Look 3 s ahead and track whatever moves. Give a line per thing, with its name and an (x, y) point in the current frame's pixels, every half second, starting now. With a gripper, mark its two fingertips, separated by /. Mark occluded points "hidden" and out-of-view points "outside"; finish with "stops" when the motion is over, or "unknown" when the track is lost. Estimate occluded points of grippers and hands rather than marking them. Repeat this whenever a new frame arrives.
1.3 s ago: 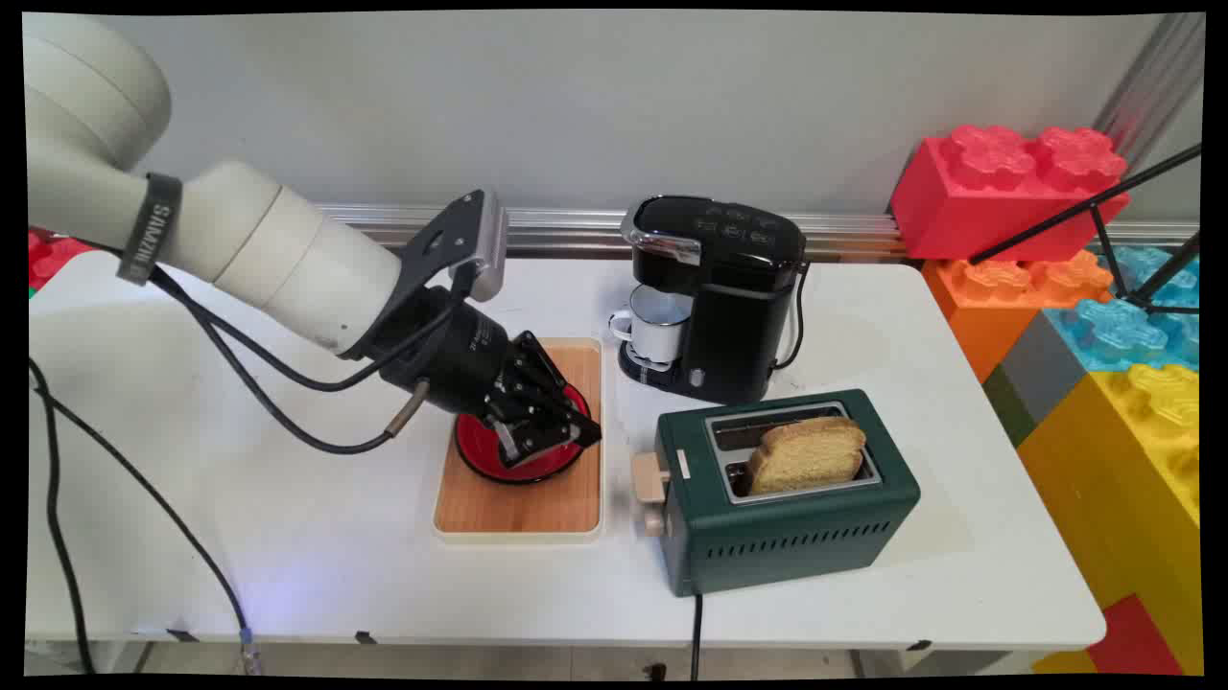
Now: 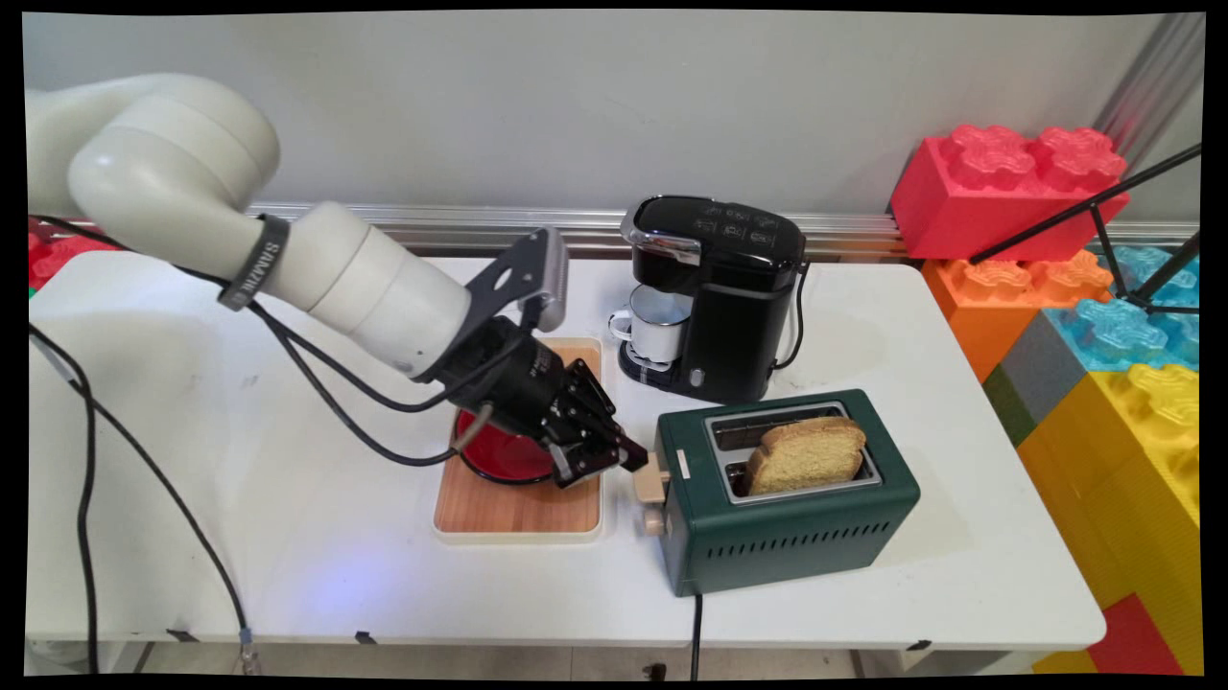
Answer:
beige toaster lever: (649, 477) (649, 482) (650, 487) (650, 493) (650, 501) stops
black robot gripper: (643, 464)/(647, 452) (652, 469)/(656, 460) (650, 476)/(654, 467) (649, 484)/(652, 475) (649, 493)/(651, 483) (647, 499)/(649, 490) (645, 505)/(647, 495)

